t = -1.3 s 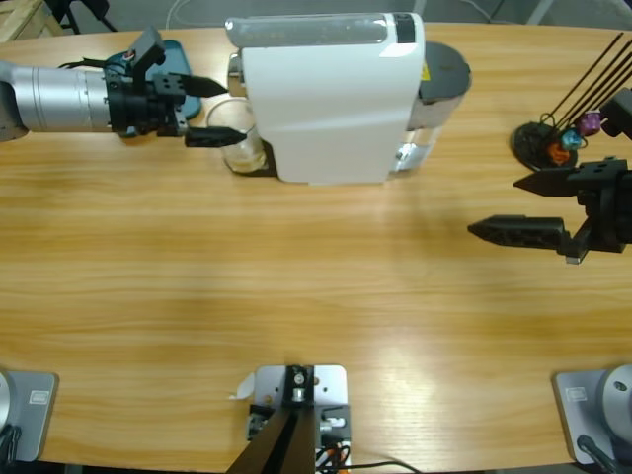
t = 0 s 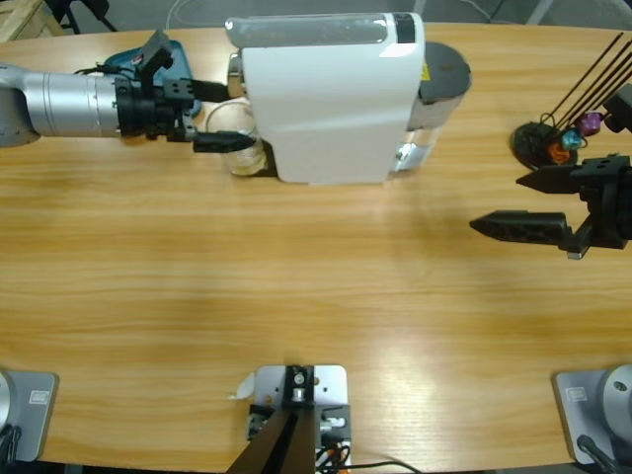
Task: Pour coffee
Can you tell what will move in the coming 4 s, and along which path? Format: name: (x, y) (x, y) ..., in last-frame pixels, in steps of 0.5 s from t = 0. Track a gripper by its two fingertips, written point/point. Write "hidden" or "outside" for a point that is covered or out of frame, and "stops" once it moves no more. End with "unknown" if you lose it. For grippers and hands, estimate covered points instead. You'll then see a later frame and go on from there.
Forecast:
clear glass cup: (235, 137) (236, 139) (230, 135) (192, 114) (113, 44) (132, 52) (133, 59) stops
robot's left gripper: (218, 90)/(231, 135) (212, 103)/(225, 143) (219, 121)/(219, 121) (170, 94)/(170, 94) (99, 29)/(99, 29) (116, 34)/(116, 34) (120, 49)/(120, 49) (100, 55)/(142, 65) (65, 61)/(113, 73)

